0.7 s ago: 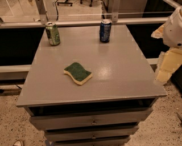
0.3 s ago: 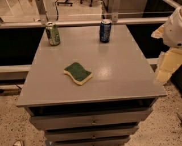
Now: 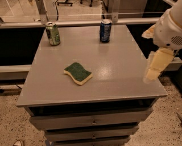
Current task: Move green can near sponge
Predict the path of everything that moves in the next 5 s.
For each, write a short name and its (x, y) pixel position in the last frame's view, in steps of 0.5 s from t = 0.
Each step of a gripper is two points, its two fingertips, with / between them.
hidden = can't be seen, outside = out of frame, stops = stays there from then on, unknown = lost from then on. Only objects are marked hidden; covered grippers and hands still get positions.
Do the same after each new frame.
green can: (53, 34) (53, 34) (53, 34) (53, 34) (53, 34) (53, 34) (53, 34) (53, 34) (53, 34) (54, 33) (58, 33)
robot gripper: (147, 81)/(143, 35) (116, 70)/(115, 29) (106, 66)/(106, 27) (89, 63)/(92, 26) (72, 58)/(78, 26) (58, 54)/(67, 26) (49, 49)/(61, 26) (46, 45)/(59, 25) (44, 41)/(57, 26) (46, 36)/(54, 28) (50, 35)/(58, 26)

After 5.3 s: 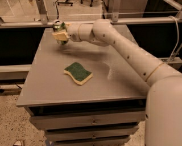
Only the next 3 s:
green can: (61, 32) (71, 38) (82, 45) (89, 50) (88, 54) (86, 57) (87, 58)
robot gripper: (53, 34)/(61, 26) (64, 41)/(71, 30) (74, 48)/(82, 37) (82, 54)/(89, 42) (80, 58)/(88, 45) (78, 64)/(87, 47) (78, 71)/(90, 44)

